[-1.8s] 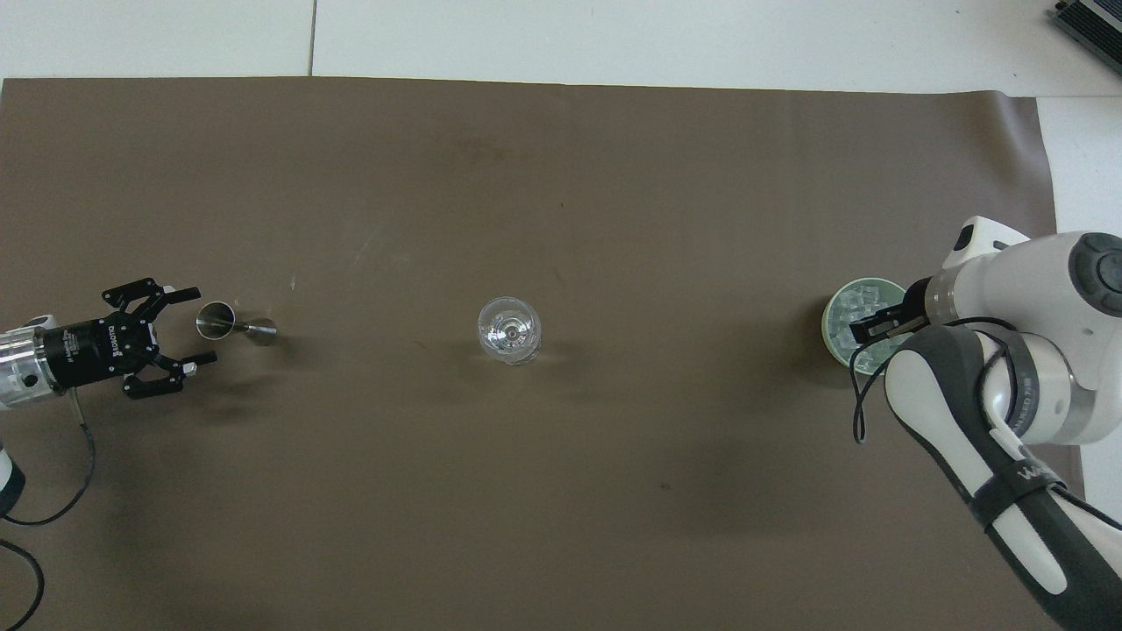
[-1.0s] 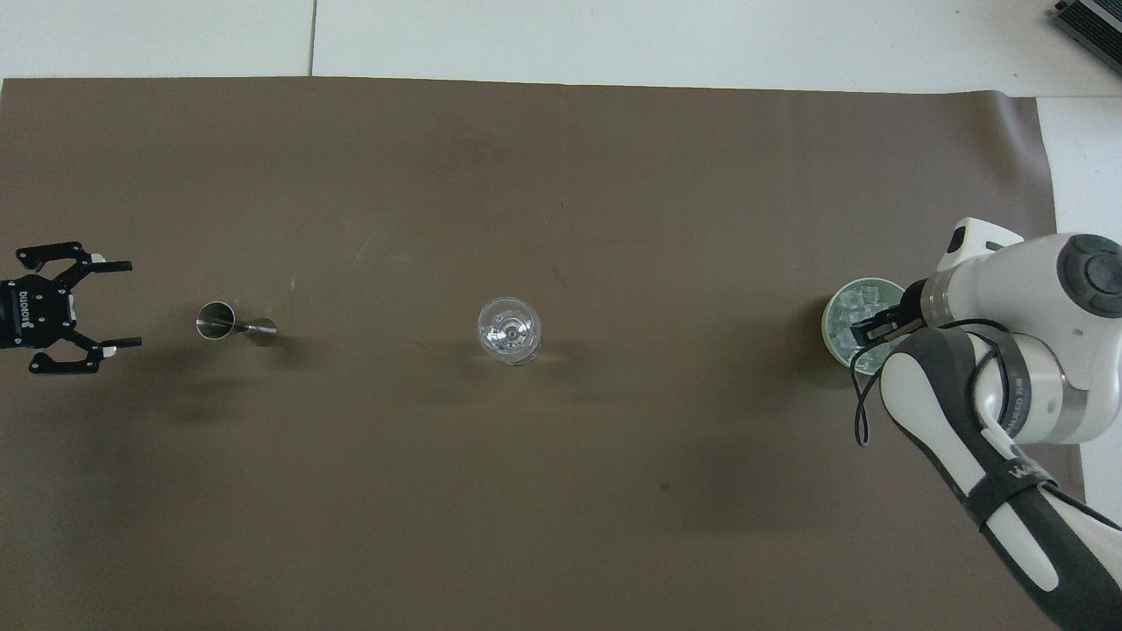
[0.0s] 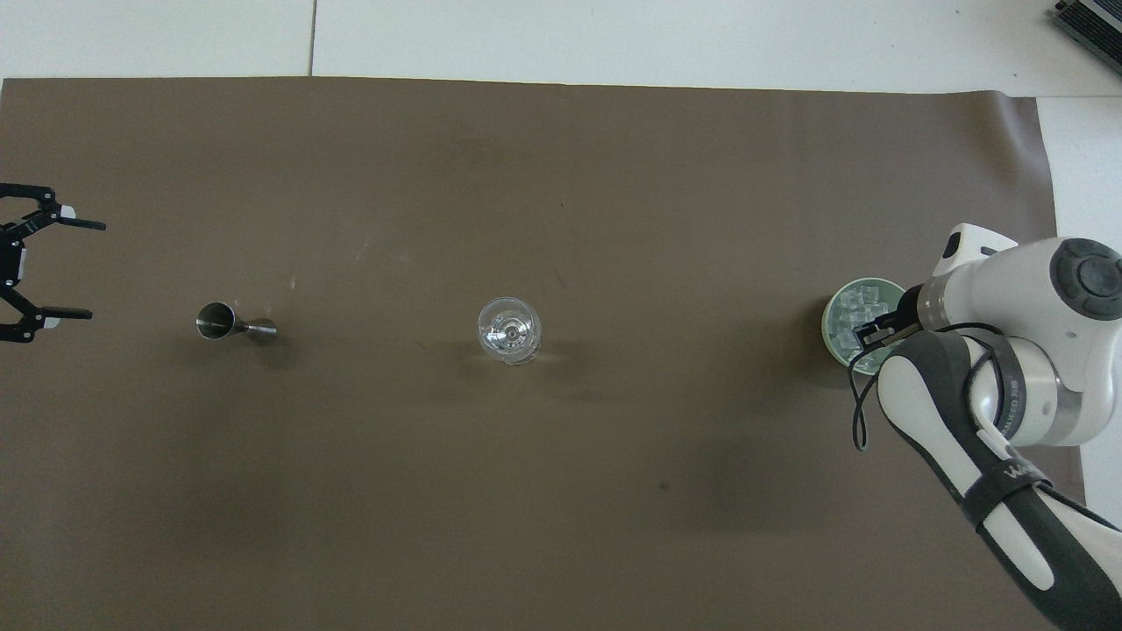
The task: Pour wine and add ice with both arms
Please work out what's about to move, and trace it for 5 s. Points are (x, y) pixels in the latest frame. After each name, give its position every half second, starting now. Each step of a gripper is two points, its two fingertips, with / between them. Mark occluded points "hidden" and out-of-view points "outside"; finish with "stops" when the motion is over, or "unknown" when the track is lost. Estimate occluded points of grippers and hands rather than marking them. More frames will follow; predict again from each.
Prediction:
clear ice cube: (866, 338) (866, 338) (868, 337) (878, 326) (870, 286) (807, 246) (685, 242) (600, 266) (541, 291) (509, 307) (497, 316)
robot's left gripper: (99, 228)/(86, 309) (132, 207)/(95, 285) (115, 204)/(52, 263) (98, 216)/(14, 252) (104, 250)/(9, 274) (111, 291)/(14, 311) (99, 292)/(2, 313) (83, 292)/outside (76, 298)/outside stops
robot's right gripper: (886, 320)/(859, 332) (886, 323)/(860, 335) (880, 326)/(866, 332) (893, 316)/(879, 322) (888, 281)/(872, 282) (845, 238)/(828, 232) (691, 234)/(676, 225) (601, 265)/(586, 253) (549, 290)/(535, 278) (515, 314)/(501, 301) (503, 314)/(489, 302)

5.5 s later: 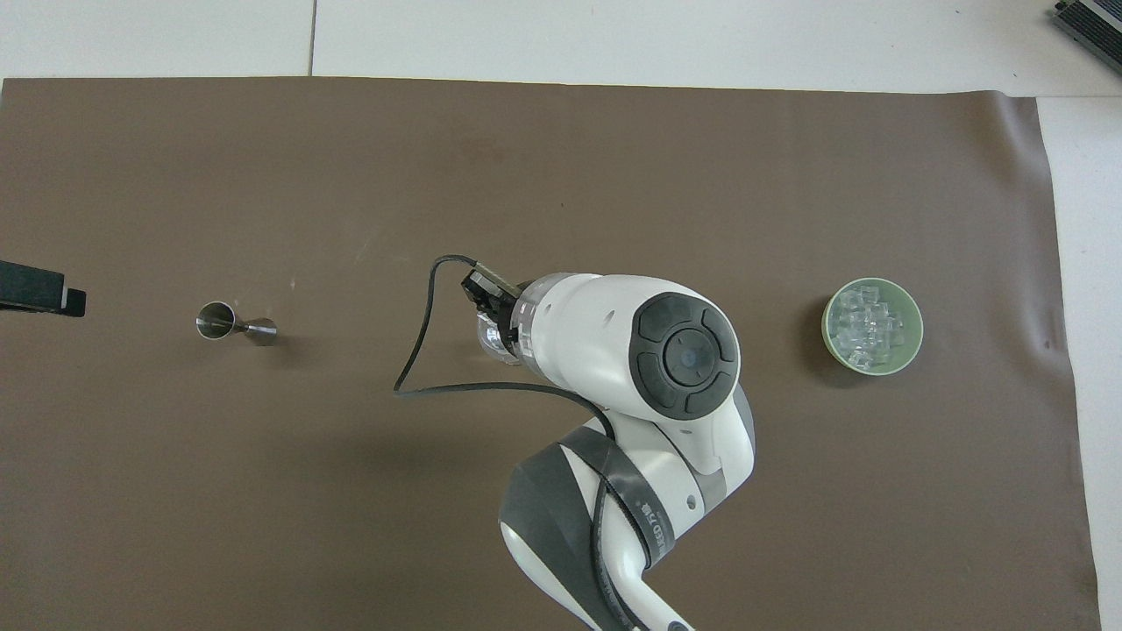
robot's right gripper: (498, 316)/(485, 305) (502, 313)/(489, 302) (505, 312)/(491, 300) (509, 315)/(493, 302) (512, 318)/(491, 301) (539, 310)/(511, 285) (672, 299)/(606, 249) (784, 256)/(709, 216) (865, 256)/(785, 216) (930, 275)/(843, 240) (1001, 285)/(911, 256)

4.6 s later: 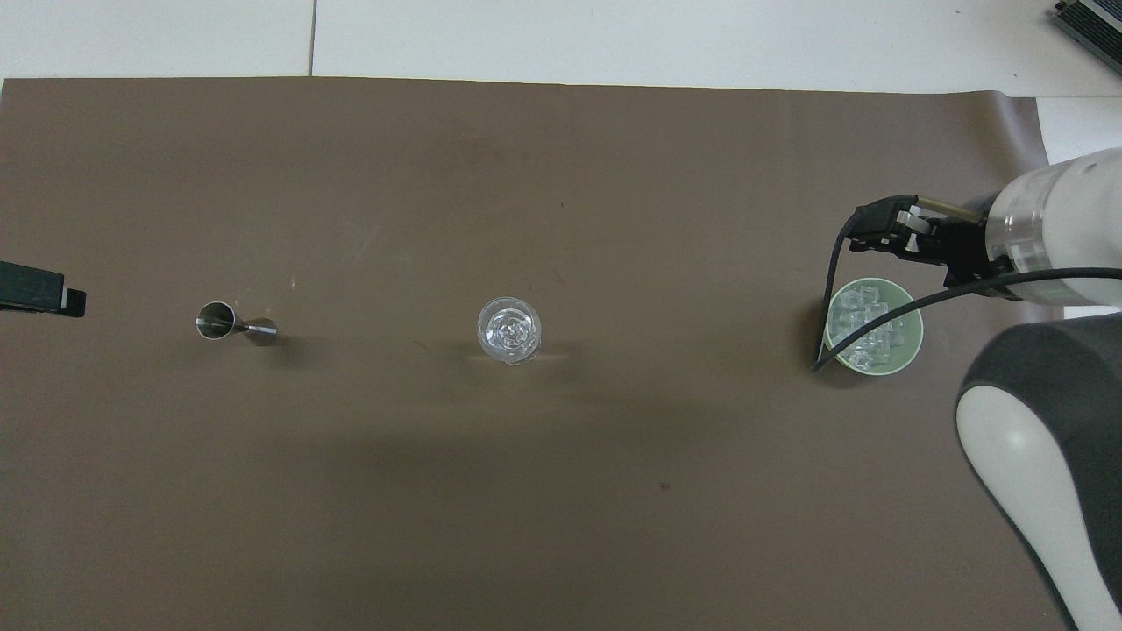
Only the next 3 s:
robot's left gripper: (73, 303)/outside (73, 303)/outside (73, 303)/outside (73, 303)/outside (72, 303)/outside (51, 282)/outside (61, 283)/outside
robot's right gripper: (945, 274)/(857, 240) (1014, 289)/(925, 258) (1059, 293)/(969, 265) (1057, 302)/(966, 277) (1076, 307)/(980, 282) stops

